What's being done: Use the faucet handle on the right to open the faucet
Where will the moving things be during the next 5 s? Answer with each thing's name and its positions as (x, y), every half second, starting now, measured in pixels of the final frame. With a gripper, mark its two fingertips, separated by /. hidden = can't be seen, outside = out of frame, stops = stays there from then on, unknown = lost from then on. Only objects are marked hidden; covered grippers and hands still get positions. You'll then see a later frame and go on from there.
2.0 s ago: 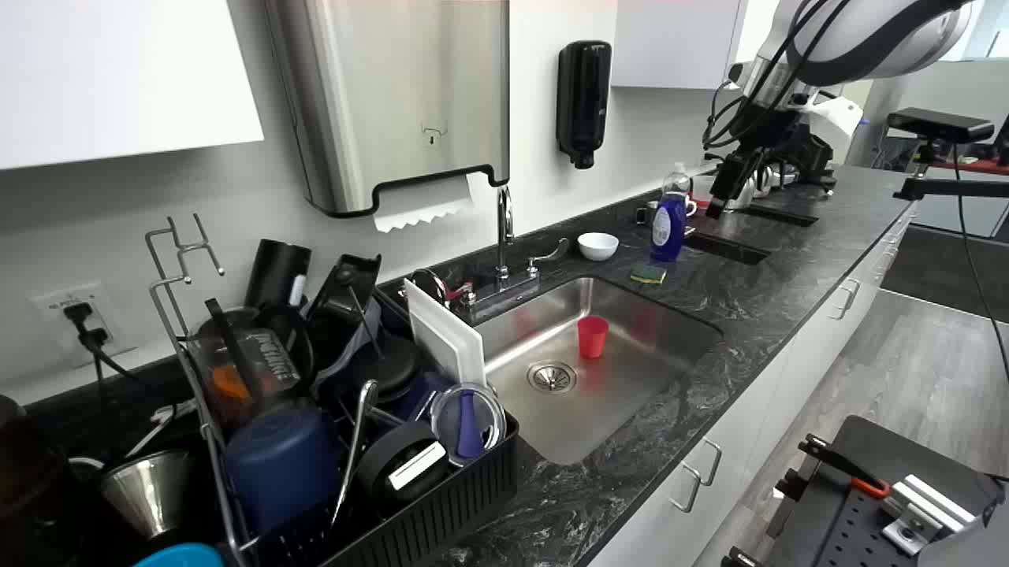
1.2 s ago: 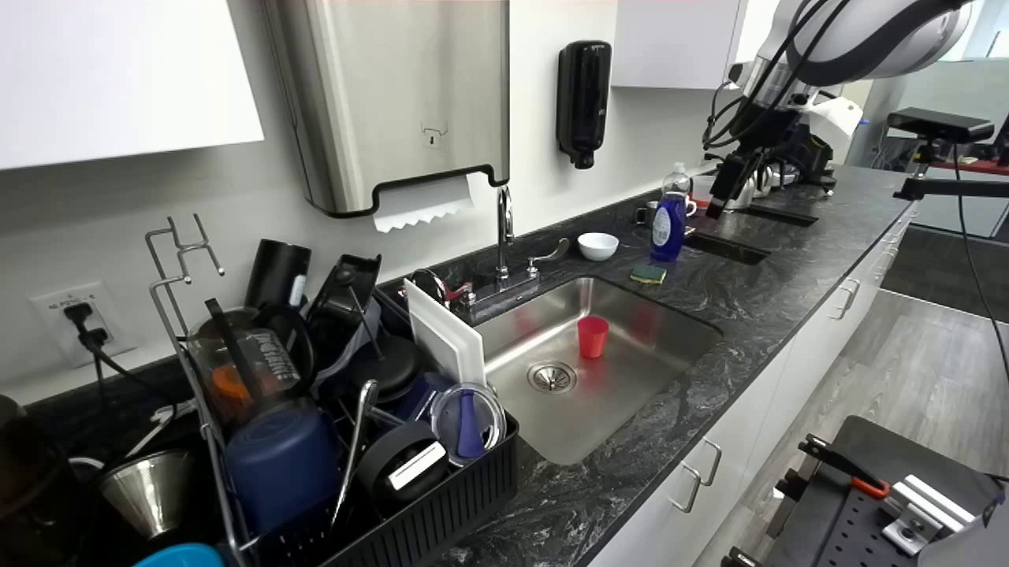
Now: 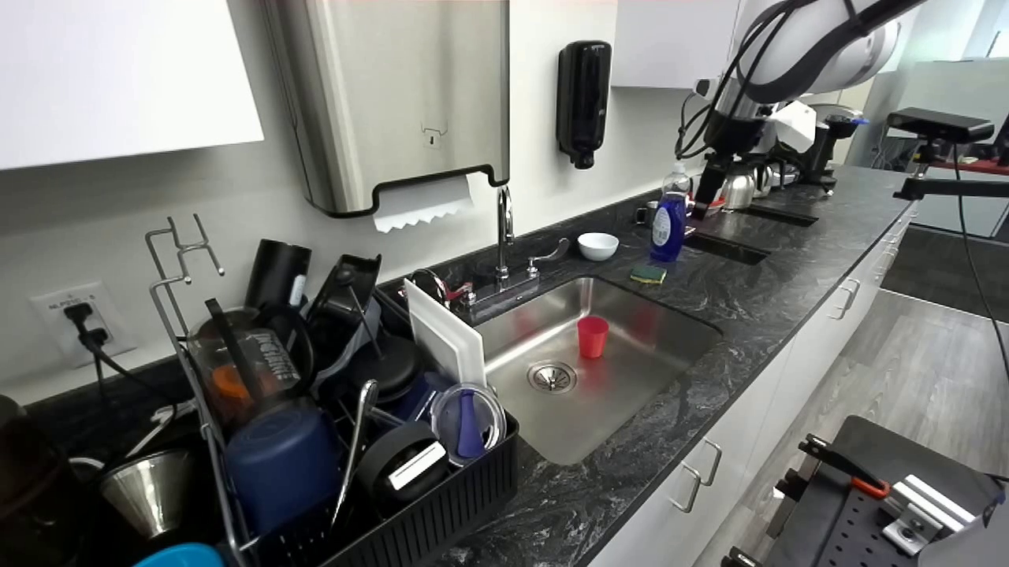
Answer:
gripper: (706, 196)/(697, 218) (681, 199)/(679, 221) (648, 194)/(651, 216) (633, 199)/(638, 220) (628, 201)/(632, 222) (626, 200)/(630, 221) (622, 198)/(625, 219) (622, 198)/(625, 219) (615, 206)/(620, 228) (605, 213)/(614, 235) (592, 212)/(601, 234)

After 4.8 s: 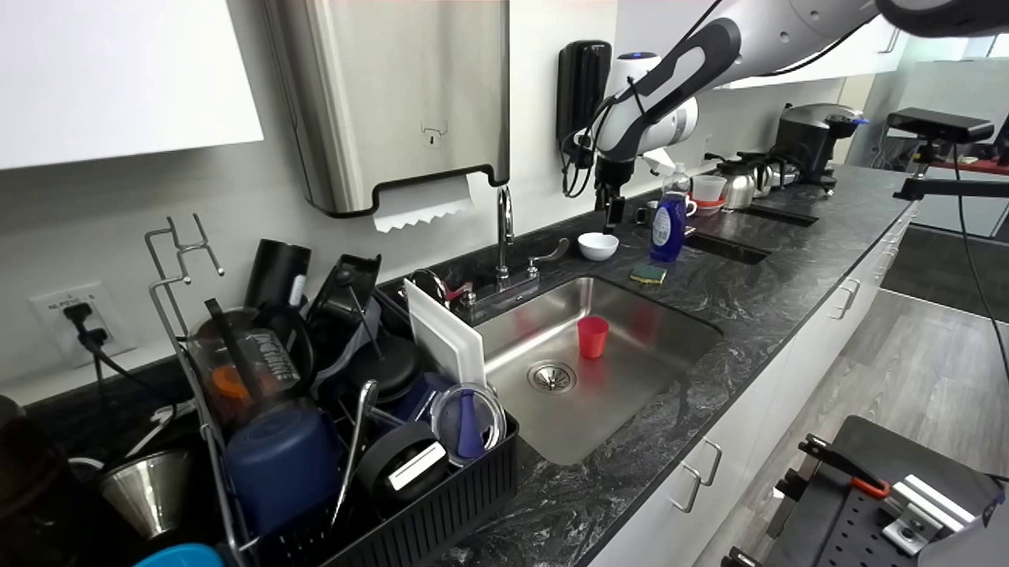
gripper: (598, 211)/(607, 233) (583, 214)/(593, 236) (578, 215)/(589, 237) (563, 219)/(575, 241) (564, 227)/(575, 249) (563, 224)/(573, 246) (563, 224)/(573, 246) (563, 226)/(574, 248) (565, 234)/(575, 255) stops

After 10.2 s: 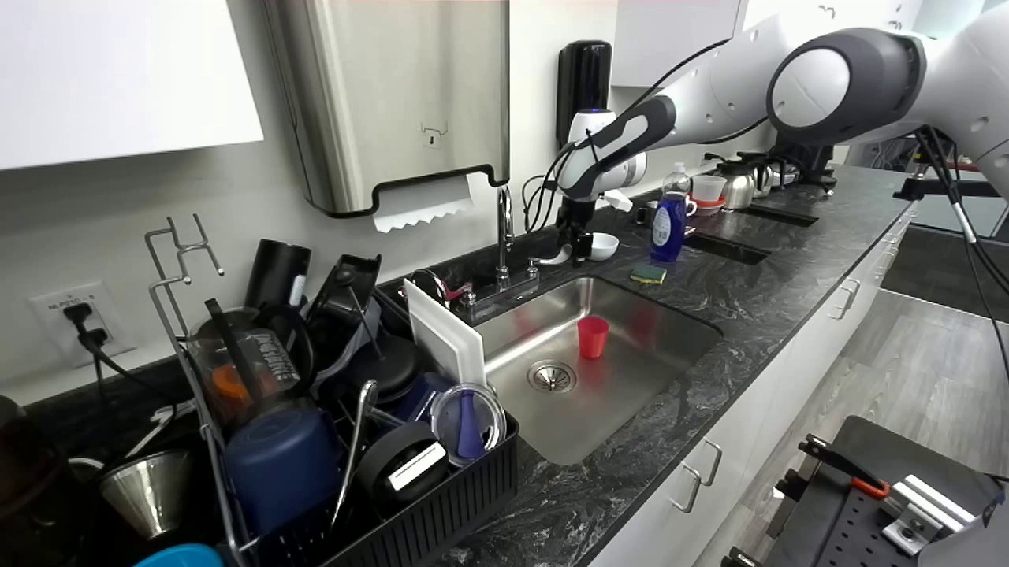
gripper: (562, 248)/(577, 267) (562, 249)/(577, 268) (562, 250)/(577, 269) (562, 249)/(577, 268) (565, 245)/(579, 264) (569, 228)/(578, 248) (576, 219)/(580, 238) (586, 211)/(588, 230) (608, 210)/(610, 229) (625, 212)/(628, 232) (635, 217)/(638, 238)

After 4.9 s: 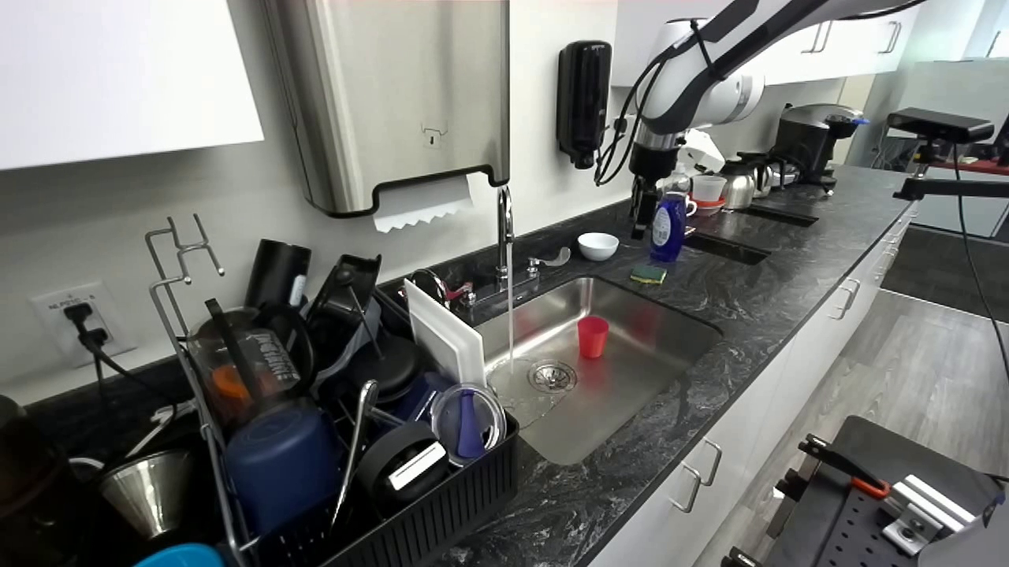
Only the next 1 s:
gripper: (633, 217)/(636, 238) (652, 220)/(650, 241) (661, 228)/(651, 247)

